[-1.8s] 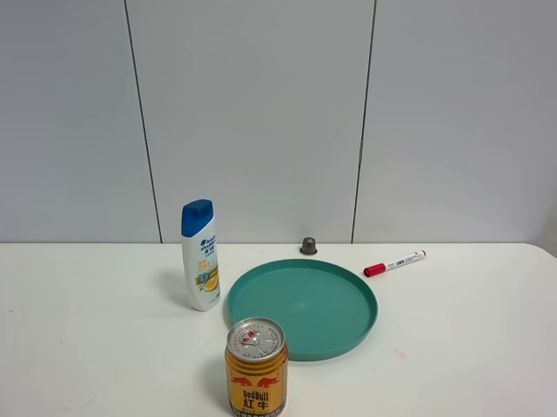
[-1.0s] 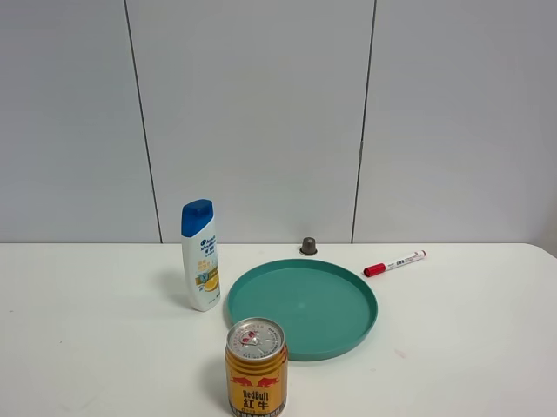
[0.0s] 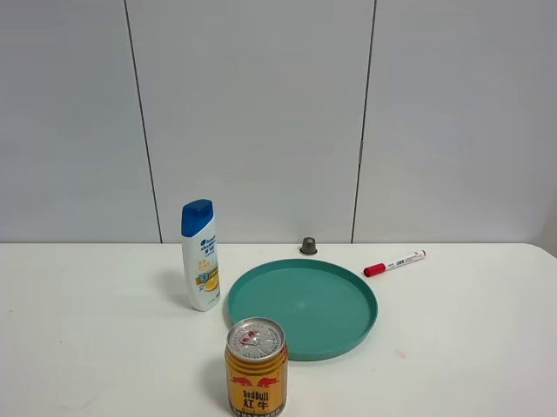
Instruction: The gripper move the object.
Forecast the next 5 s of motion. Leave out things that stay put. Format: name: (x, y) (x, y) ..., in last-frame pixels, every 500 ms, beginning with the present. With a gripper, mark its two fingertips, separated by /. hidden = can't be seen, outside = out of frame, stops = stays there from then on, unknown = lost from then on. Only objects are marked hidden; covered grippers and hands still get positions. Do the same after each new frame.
white shampoo bottle with blue cap: (201, 255) (201, 255) (201, 255) (201, 255) (201, 255) (201, 255) (201, 255) (201, 255) (201, 255) (201, 255) (195, 234)
black robot gripper: outside outside (184, 161)/(128, 153) (213, 200)/(161, 183) (219, 222)/(168, 202) (221, 237)/(170, 215) (224, 253)/(174, 230) (227, 261)/(177, 237) (227, 262)/(180, 239) (220, 257)/(188, 241) (211, 234)/(186, 221)

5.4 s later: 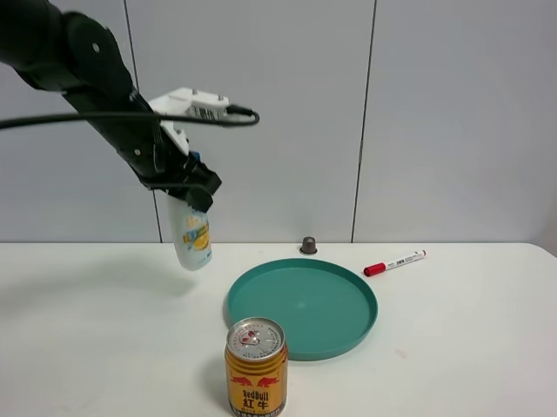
white shampoo bottle with blue cap: (189, 211) (272, 124) (364, 89) (452, 156) (465, 199) (443, 229) (421, 259) (419, 264) stops
black robot gripper: (205, 211)/(180, 198) (291, 117)/(262, 105) (385, 79)/(354, 65) (476, 154)/(443, 134) (489, 204)/(458, 182) (464, 238)/(438, 218) (439, 272)/(418, 253) (435, 275)/(415, 257) (434, 276)/(414, 258) (431, 267)/(410, 250) (428, 240)/(401, 225)

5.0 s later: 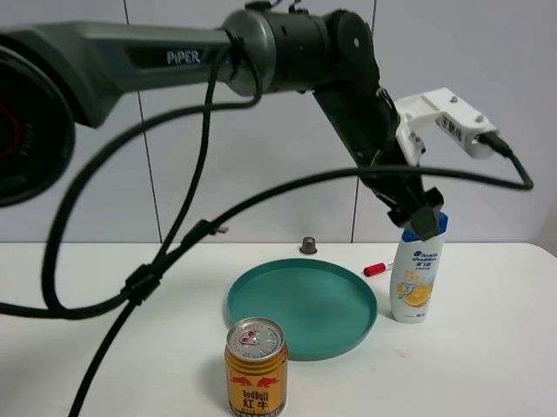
black robot gripper: (428, 238)/(400, 223) (303, 97)/(263, 68) outside outside outside outside outside outside outside outside outside

